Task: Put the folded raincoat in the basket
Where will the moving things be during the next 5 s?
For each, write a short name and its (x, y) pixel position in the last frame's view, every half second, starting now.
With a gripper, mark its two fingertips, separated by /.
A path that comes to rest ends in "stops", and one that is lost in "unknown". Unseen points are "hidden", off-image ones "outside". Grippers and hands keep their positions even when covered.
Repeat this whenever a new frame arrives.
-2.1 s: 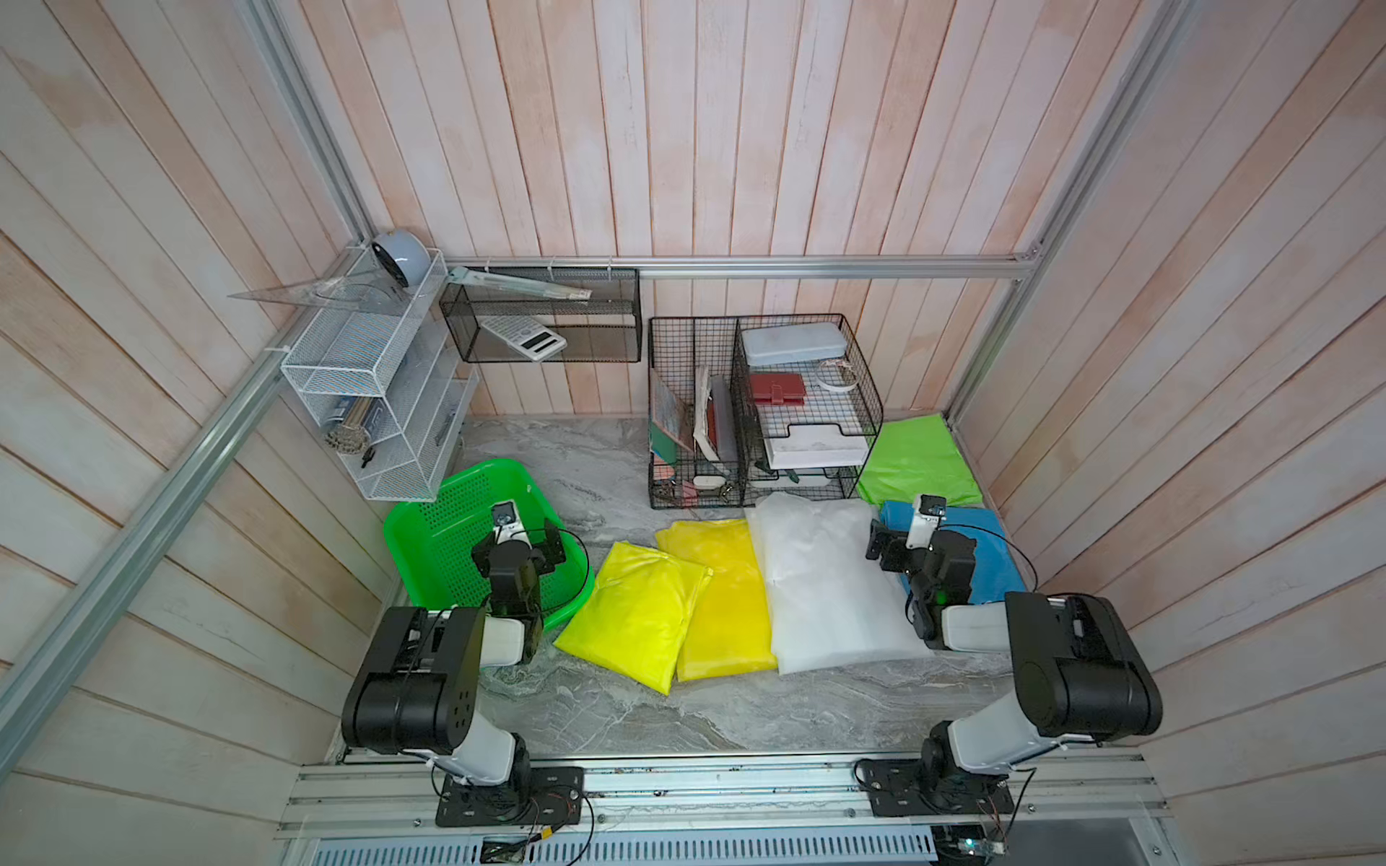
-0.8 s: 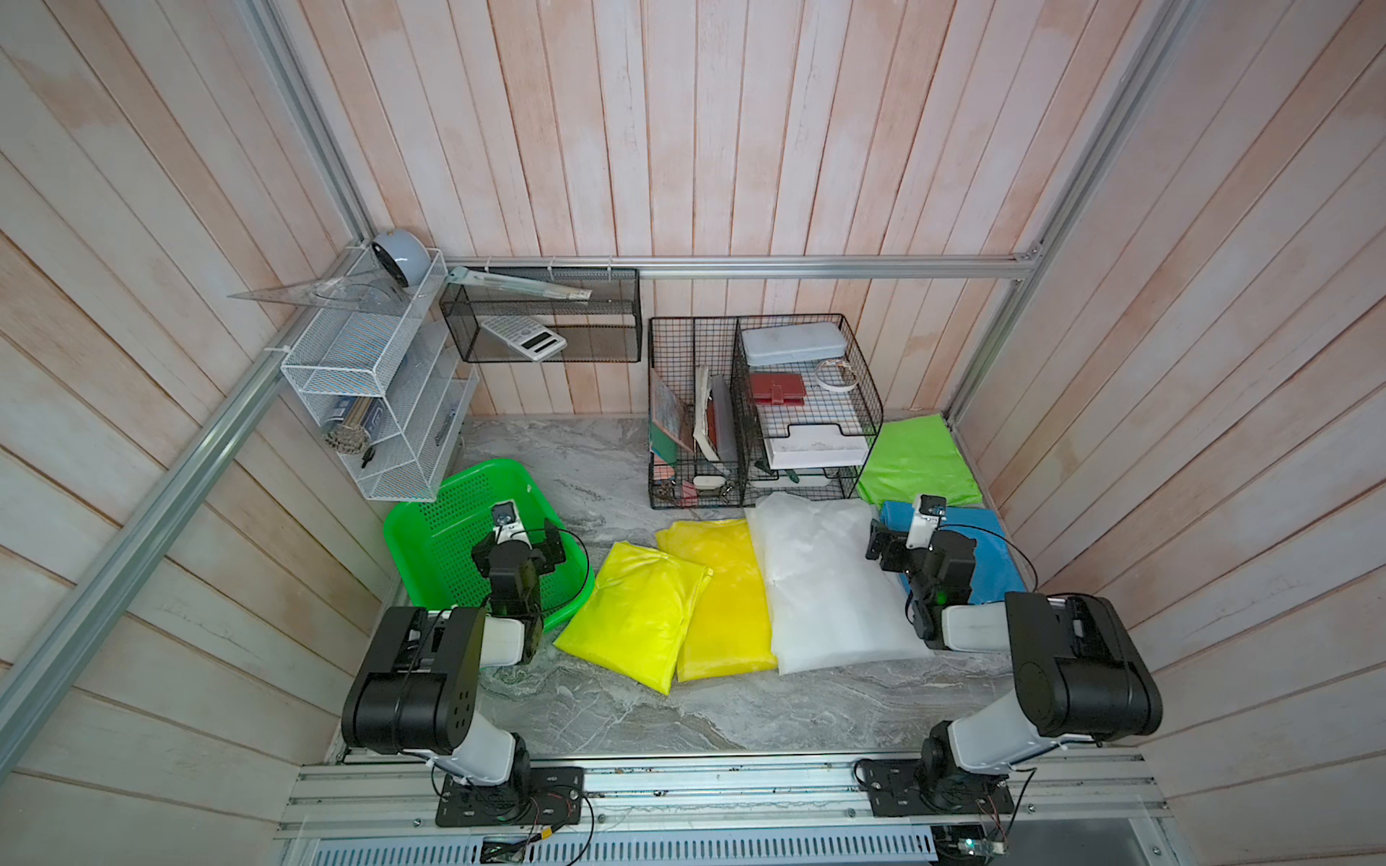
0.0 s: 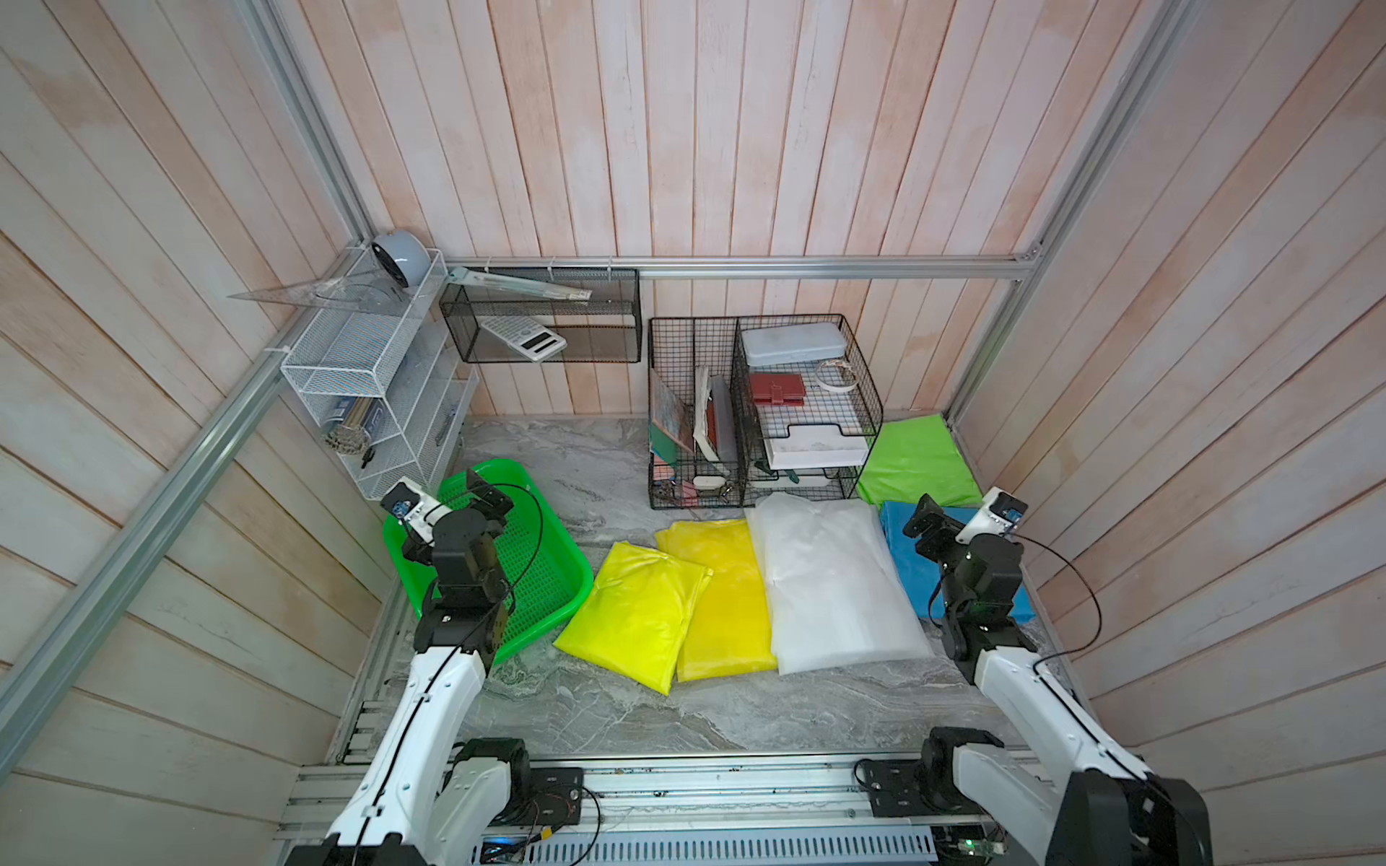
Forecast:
robot's left gripper: (425, 516)/(473, 473) (551, 565)/(583, 544) (606, 610)/(623, 602) (611, 614)/(625, 607) (606, 616)/(620, 610) (621, 600)/(631, 597) stops
robot's right gripper: (925, 497)/(974, 521) (869, 536)/(894, 555) (734, 598)/(757, 603) (701, 591)/(725, 598) (693, 596)/(717, 603) (703, 583)/(725, 591) (708, 584)/(729, 593) (693, 588)/(713, 599) (676, 581)/(694, 593) (670, 582)/(681, 590) (674, 585)/(676, 585)

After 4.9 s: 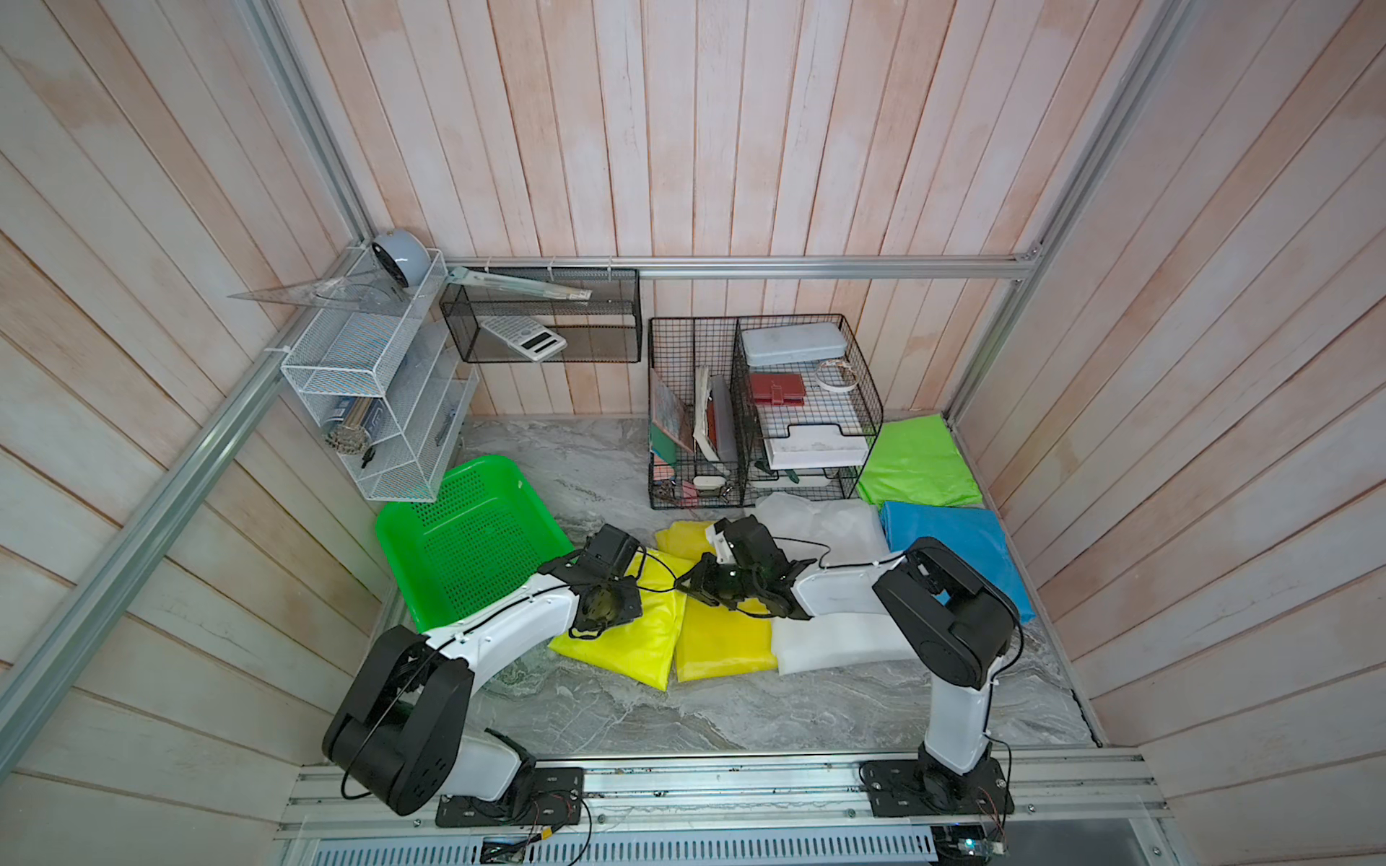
green plastic basket: (477, 552) (477, 552) (477, 554) (478, 555) (479, 556) (492, 552) (494, 552) (511, 546) (529, 571) (546, 595) (563, 600)
bright yellow folded raincoat: (630, 615) (645, 617) (676, 621) (706, 624) (736, 628) stops
robot's left gripper: (618, 612)/(628, 609) (618, 606)/(631, 602) (628, 601)/(654, 594) (623, 590)/(649, 583) (533, 535)/(561, 522) (537, 536)/(564, 525) (545, 514)/(572, 503) (567, 528)/(576, 525) (601, 590)/(610, 589) (630, 615)/(644, 615) (647, 591)/(681, 589)
robot's right gripper: (674, 585)/(676, 586) (688, 583)/(690, 583) (748, 584)/(750, 584) (780, 590)/(782, 591) stops

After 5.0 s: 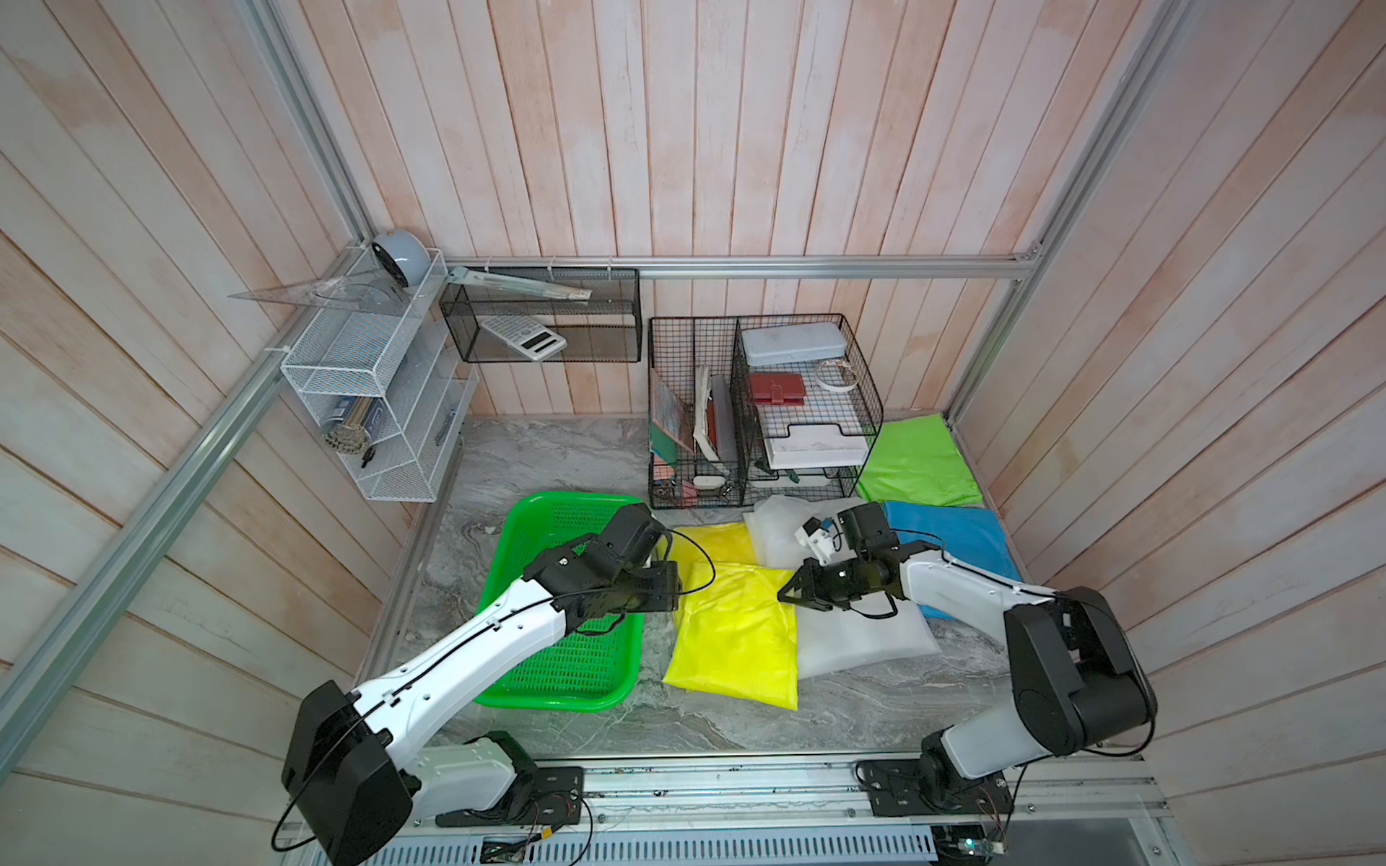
bright yellow folded raincoat: (736, 632) (738, 634) (745, 634) (752, 629) (760, 623) (765, 619) (765, 619) (767, 619) (767, 617) (758, 595) (706, 560)
robot's left gripper: (648, 591)/(681, 589) (672, 602)/(701, 599) (673, 618)/(701, 614) (675, 628)/(704, 623) (677, 634)/(705, 628) (690, 639)/(714, 634) (690, 654)/(714, 648) (702, 658)/(713, 655) (704, 652)/(705, 652) (694, 626)/(695, 626) (641, 590)/(641, 590)
robot's right gripper: (778, 597)/(781, 598) (779, 598)/(782, 599) (786, 598)/(789, 599) (784, 585)/(786, 586) (809, 584)/(812, 585) (809, 586)/(812, 587) (809, 587)/(812, 588) (808, 586)/(811, 587) (808, 583)/(810, 584) (806, 567)/(809, 568) (749, 524)/(751, 525)

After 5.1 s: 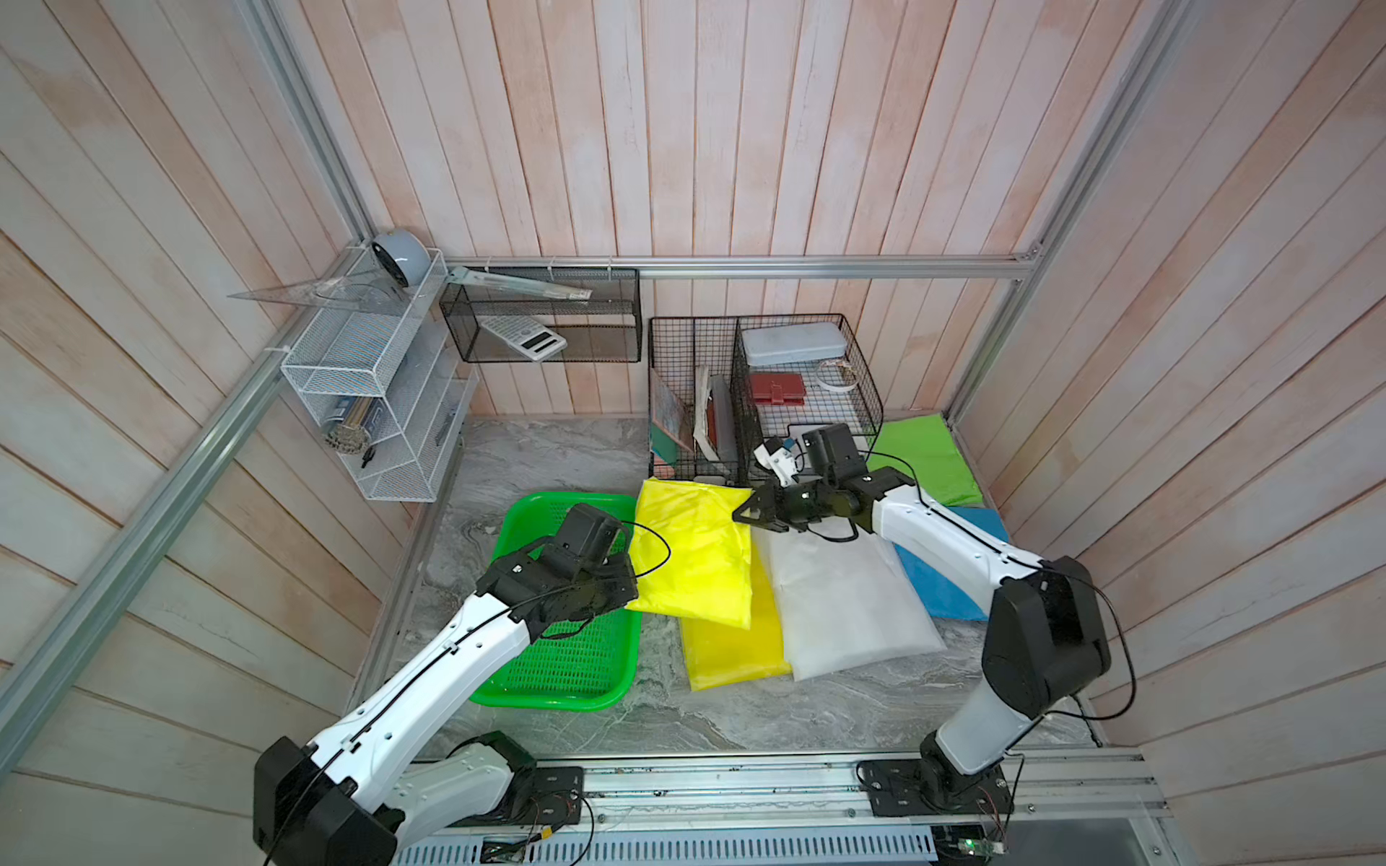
bright yellow folded raincoat: (693, 552) (619, 543) (574, 554) (563, 565) (561, 578) (561, 587) (563, 588) (567, 591) (573, 596) (579, 598) (585, 598)
robot's left gripper: (627, 586)/(628, 586) (557, 585)/(558, 584) (511, 588)/(512, 588) (501, 598)/(501, 597) (505, 606)/(506, 605) (507, 609)/(507, 608) (506, 608)/(510, 606) (506, 609)/(510, 606) (507, 608)/(511, 605) (507, 607)/(511, 604) (517, 582)/(528, 575)
robot's right gripper: (732, 517)/(735, 518) (661, 508)/(663, 509) (611, 520)/(613, 521) (598, 532)/(601, 532) (599, 541)/(602, 542) (600, 554)/(603, 554) (595, 554)/(606, 556) (598, 558)/(613, 560) (601, 560)/(621, 564) (613, 558)/(640, 560) (629, 536)/(658, 532)

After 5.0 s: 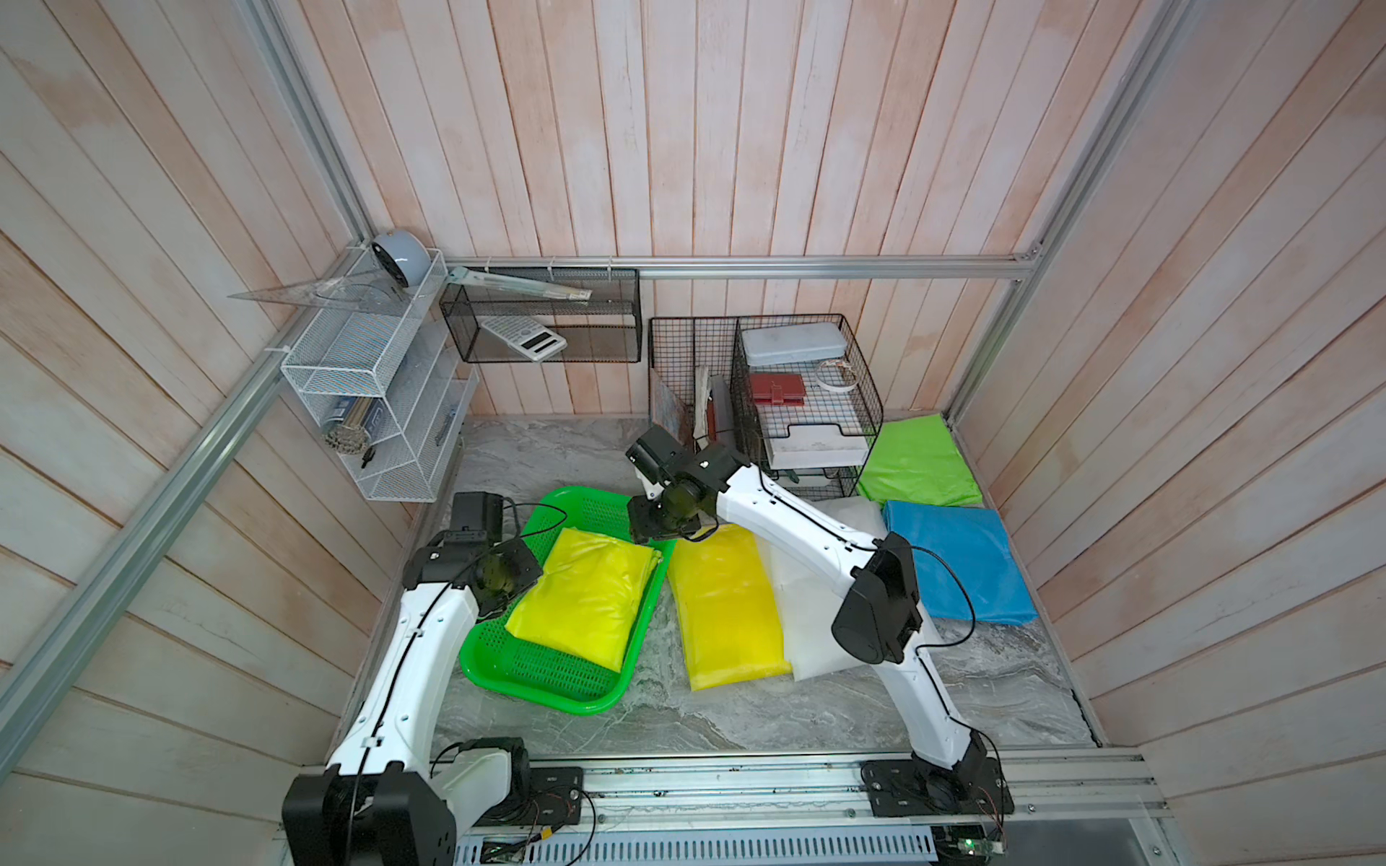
white folded raincoat: (842, 585) (842, 585) (842, 585) (842, 585) (842, 585) (844, 585) (845, 586) (823, 590) (788, 590) (777, 590) (773, 591)
robot's left gripper: (517, 582)/(528, 575) (636, 561)/(655, 552) (725, 539)/(748, 531) (746, 536)/(771, 525) (757, 541)/(782, 529) (769, 536)/(784, 528) (777, 535)/(778, 534) (751, 539)/(752, 538) (711, 540)/(712, 539) (701, 541)/(702, 541) (699, 544)/(700, 544)
robot's right gripper: (629, 535)/(658, 532) (799, 496)/(825, 503) (869, 555)/(892, 572) (858, 567)/(879, 583) (853, 569)/(875, 585) (852, 570)/(873, 585) (852, 569)/(873, 585) (847, 569)/(869, 585) (843, 589)/(866, 605) (851, 620)/(879, 639) (837, 628)/(866, 650)

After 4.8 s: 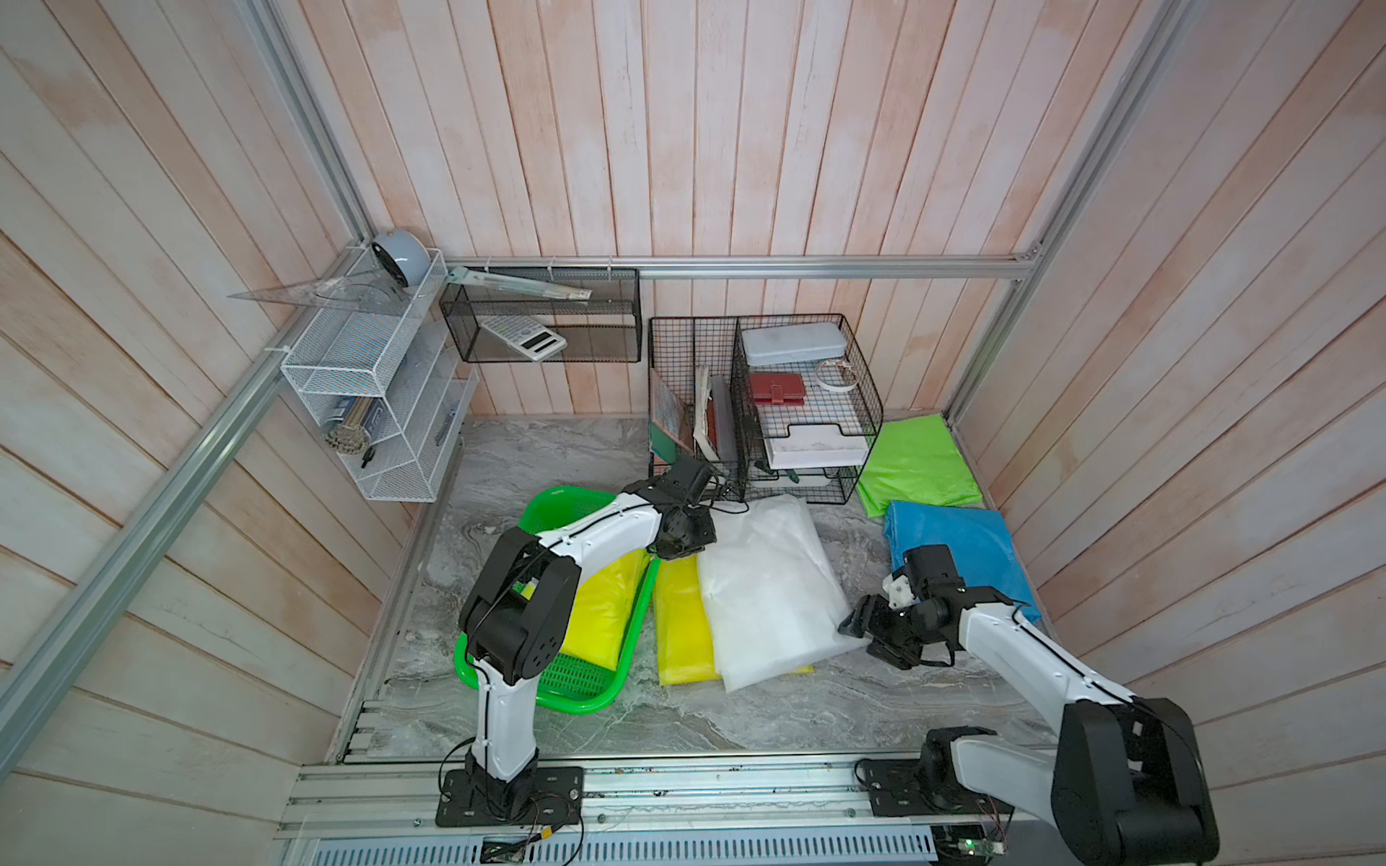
white folded raincoat: (773, 591) (771, 591) (771, 591) (777, 589) (780, 585) (730, 576) (643, 554) (570, 564) (543, 573) (549, 577) (554, 580)
robot's left gripper: (699, 544)/(700, 543) (698, 543)/(699, 543) (697, 543)/(698, 543) (705, 541)/(705, 540) (709, 523)/(710, 523) (667, 506)/(668, 506) (579, 491)/(580, 491) (517, 504)/(518, 504) (511, 510)/(512, 510) (526, 522)/(527, 521) (533, 527)/(534, 527)
robot's right gripper: (840, 629)/(868, 650) (836, 628)/(854, 644) (851, 629)/(852, 630) (859, 621)/(860, 622) (863, 626)/(865, 627) (806, 631)/(807, 632) (717, 598)/(718, 599) (633, 613)/(634, 613) (590, 642)/(591, 642) stops

